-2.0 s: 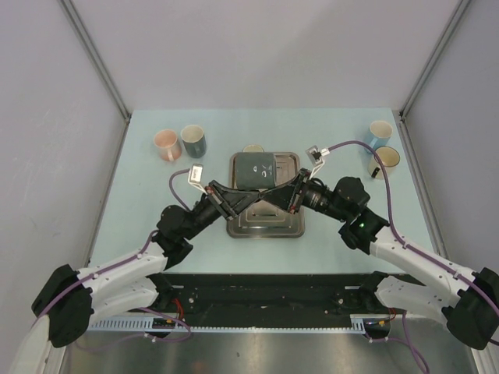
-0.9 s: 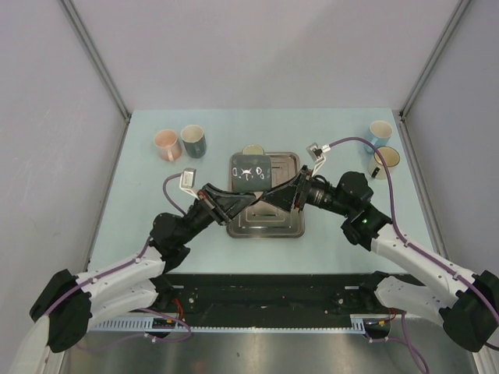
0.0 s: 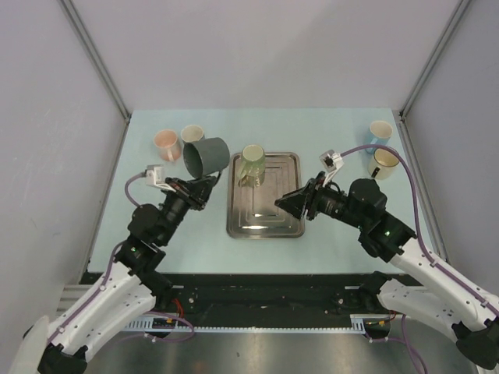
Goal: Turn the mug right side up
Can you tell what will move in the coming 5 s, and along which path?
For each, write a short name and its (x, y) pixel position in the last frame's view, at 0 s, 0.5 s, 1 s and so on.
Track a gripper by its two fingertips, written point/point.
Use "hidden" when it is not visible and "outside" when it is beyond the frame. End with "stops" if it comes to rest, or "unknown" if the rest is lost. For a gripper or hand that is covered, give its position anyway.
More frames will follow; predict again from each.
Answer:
dark grey mug with white lettering: (207, 157) (185, 156) (183, 163) (182, 170) (181, 168) (181, 168) hidden (181, 168) stops
robot's left gripper: (212, 176)/(214, 176) (182, 179)/(185, 178) (180, 185)/(183, 184) (181, 185)/(184, 184) (180, 183)/(185, 181) (172, 186)/(187, 181) (219, 159)/(244, 162) (229, 161)/(250, 166) (237, 164)/(251, 169) (248, 173)/(256, 177) (246, 170)/(258, 175)
robot's right gripper: (275, 201)/(282, 197) (287, 207)/(296, 203) (296, 210)/(306, 206) (296, 211)/(306, 207) (302, 204)/(313, 200) (305, 203)/(316, 200) (303, 205)/(314, 201) stops

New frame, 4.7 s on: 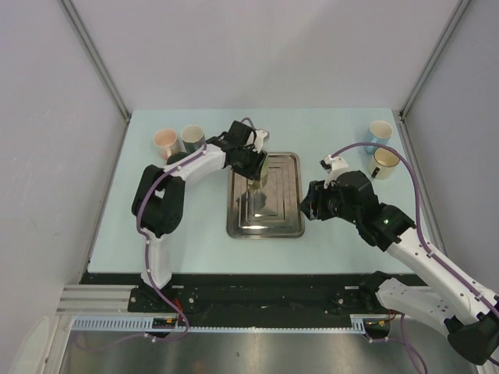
light green mug: (257, 164) (257, 164) (257, 164) (257, 163) (257, 164) (260, 168) (267, 173) (273, 162) (281, 162) stops
robot's left gripper: (248, 174)/(259, 179) (246, 166)/(258, 171) (247, 170)/(256, 173) (249, 171)/(255, 173) (251, 171)/(253, 172) (251, 177)/(253, 178) (258, 182)/(260, 182) (267, 175)/(267, 174) (275, 176)/(275, 176) (276, 177)/(276, 177) (279, 180)/(279, 180)
robot's right gripper: (300, 205)/(311, 202) (300, 205)/(311, 202) (301, 206)/(312, 203) (301, 207)/(312, 204) (301, 207)/(312, 204) (300, 207)/(311, 204) (298, 208)/(309, 205) (296, 205)/(307, 202) (283, 201)/(292, 199) (278, 197)/(287, 194) (276, 187)/(281, 185)

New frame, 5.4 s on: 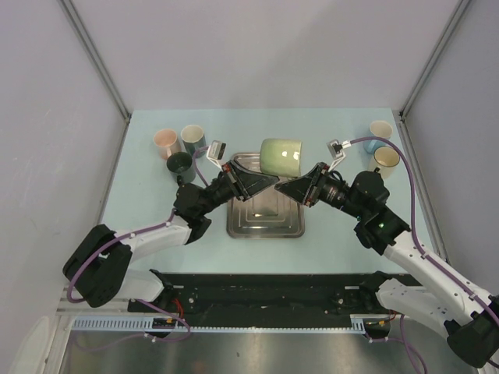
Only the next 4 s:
light green mug: (281, 157) (280, 158) (294, 158) (331, 162) (355, 174) (360, 179) stops
robot's left gripper: (278, 178)/(278, 178) (278, 178)/(278, 178) (270, 182)/(266, 186) (235, 185)/(245, 188) (228, 201)/(243, 200) (227, 205)/(243, 204) (227, 208)/(242, 207) (226, 209)/(242, 207) (214, 205)/(236, 202)
robot's right gripper: (276, 185)/(278, 185) (277, 185)/(278, 185) (280, 189)/(282, 189) (325, 175)/(328, 176) (354, 194)/(357, 195) (354, 200)/(357, 201) (354, 196)/(359, 198) (346, 190)/(359, 195) (303, 177)/(325, 177)

